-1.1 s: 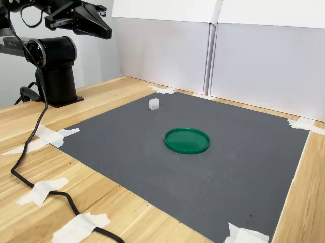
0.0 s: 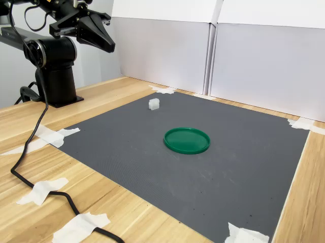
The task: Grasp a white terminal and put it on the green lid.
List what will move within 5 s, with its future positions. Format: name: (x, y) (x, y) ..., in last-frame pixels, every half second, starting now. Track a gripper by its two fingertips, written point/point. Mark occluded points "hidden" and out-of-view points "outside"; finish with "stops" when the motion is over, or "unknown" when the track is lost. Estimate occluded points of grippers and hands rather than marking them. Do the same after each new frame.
black robot gripper: (113, 47)/(112, 48) (122, 34)/(121, 35) (128, 27)/(128, 28) (136, 30)/(136, 31) (146, 46)/(150, 47) (145, 48)/(161, 50) (146, 50)/(166, 50) (144, 74)/(164, 76) (149, 89)/(167, 94) (148, 97)/(165, 102) (148, 103)/(163, 109)

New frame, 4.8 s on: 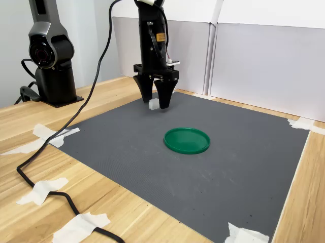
white terminal: (154, 104) (154, 104) (154, 100) (174, 66) hidden hidden (175, 134) stops
black robot gripper: (148, 102)/(165, 108) (148, 105)/(161, 110) (152, 102)/(157, 104) (172, 69)/(177, 70) (179, 102)/(183, 105) (178, 127)/(182, 130) (177, 126)/(189, 137) (168, 67)/(174, 73) (145, 37)/(147, 38) (125, 36)/(125, 37) (114, 48)/(113, 49)

